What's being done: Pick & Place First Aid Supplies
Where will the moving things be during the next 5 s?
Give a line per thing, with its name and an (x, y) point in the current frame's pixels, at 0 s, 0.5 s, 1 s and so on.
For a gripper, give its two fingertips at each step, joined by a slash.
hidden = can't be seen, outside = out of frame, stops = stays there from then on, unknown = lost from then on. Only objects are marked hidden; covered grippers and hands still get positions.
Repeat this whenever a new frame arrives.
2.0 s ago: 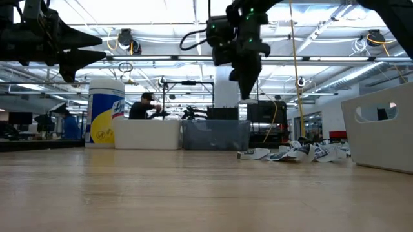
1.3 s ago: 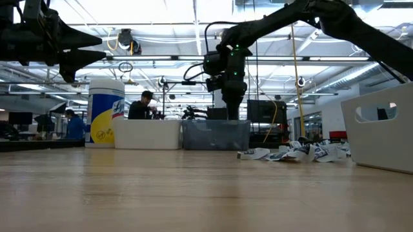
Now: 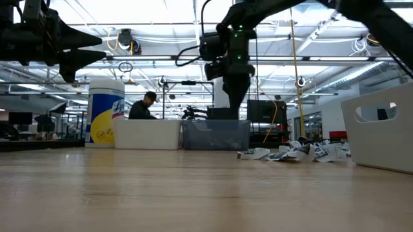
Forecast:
white first aid packet: (254, 154) (254, 154) (254, 154) (253, 154) (252, 153) (264, 126) (269, 94) (258, 82) (237, 108) (239, 117) (230, 131)
robot's right gripper: (237, 110)/(235, 111) (256, 102)/(251, 104) (256, 102)/(251, 105) (253, 147)/(248, 146) (248, 156)/(247, 155) (249, 137)/(249, 137) (266, 95)/(266, 95) (254, 75)/(254, 75) (235, 106)/(235, 106) (235, 114)/(235, 114) (226, 120)/(225, 120)

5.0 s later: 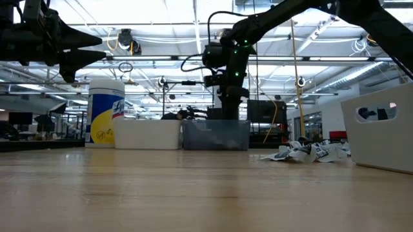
white first aid packet: (230, 131) (223, 136) (215, 140) stops
white first aid packet: (288, 151) (288, 151) (288, 151) (288, 151) (288, 151) (287, 147) (277, 131) (268, 114) (259, 89) (241, 91) (230, 113)
robot's right gripper: (226, 120)/(225, 120) (238, 112)/(238, 112) (254, 104)/(257, 106) (274, 106)/(283, 108) (278, 111)/(289, 113) (279, 141)/(291, 142) (281, 154)/(286, 154) (277, 131)/(277, 131) (255, 81)/(255, 81) (242, 92)/(242, 92) (228, 111)/(228, 111)

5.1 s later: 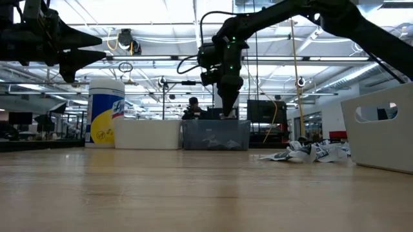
white first aid packet: (228, 117) (228, 129) (225, 141) stops
white first aid packet: (281, 156) (281, 156) (281, 156) (281, 156) (281, 156) (281, 156) (282, 156) (282, 155) (280, 146) (272, 115) (261, 86)
robot's right gripper: (228, 114)/(228, 114) (227, 116)/(226, 116) (227, 117)/(226, 117) (227, 106)/(234, 107) (250, 107)/(261, 108) (272, 110)/(284, 112) (273, 140)/(285, 142) (273, 157)/(283, 158) (278, 158)/(279, 158) (277, 117)/(277, 118) (269, 79)/(268, 80)

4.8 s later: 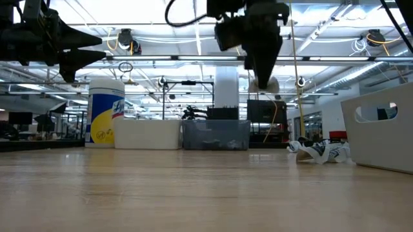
white first aid packet: (264, 86) (257, 87) (235, 104) (224, 118) (223, 135) (222, 140) stops
robot's right gripper: (268, 88)/(268, 88) (259, 87)/(259, 88) (236, 105)/(236, 105) (227, 118)/(227, 118) (227, 133)/(226, 133) (226, 134)/(223, 133) (223, 113)/(225, 112) (220, 98)/(229, 99) (245, 99)/(253, 101) (296, 106)/(299, 108) (303, 113)/(305, 118)

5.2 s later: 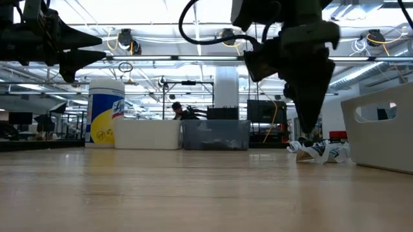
white first aid packet: (313, 153) (316, 154) (312, 156) (306, 146) (292, 122) (270, 99) (251, 93) (235, 113) (232, 127) (232, 136) (232, 139)
robot's right gripper: (309, 127)/(308, 130) (315, 147)/(309, 148) (312, 150)/(307, 150) (304, 150)/(304, 150) (292, 105)/(292, 105) (274, 70)/(274, 70) (248, 95)/(248, 95) (231, 111)/(231, 111) (230, 117)/(230, 117) (231, 125)/(232, 124) (232, 111)/(236, 111)

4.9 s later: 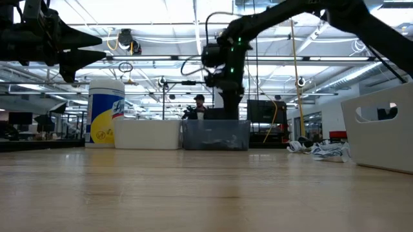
white first aid packet: (336, 153) (336, 153) (336, 153) (336, 153) (336, 154) (338, 156) (333, 152) (295, 138) (257, 124) (227, 115) (225, 129)
robot's right gripper: (229, 116)/(231, 116) (250, 103)/(262, 103) (289, 97)/(307, 97) (313, 99)/(335, 97) (324, 133)/(347, 133) (335, 156)/(360, 157) (332, 149)/(333, 150) (302, 110)/(302, 111) (255, 104)/(255, 105) (227, 114)/(227, 114) (226, 127)/(226, 127)

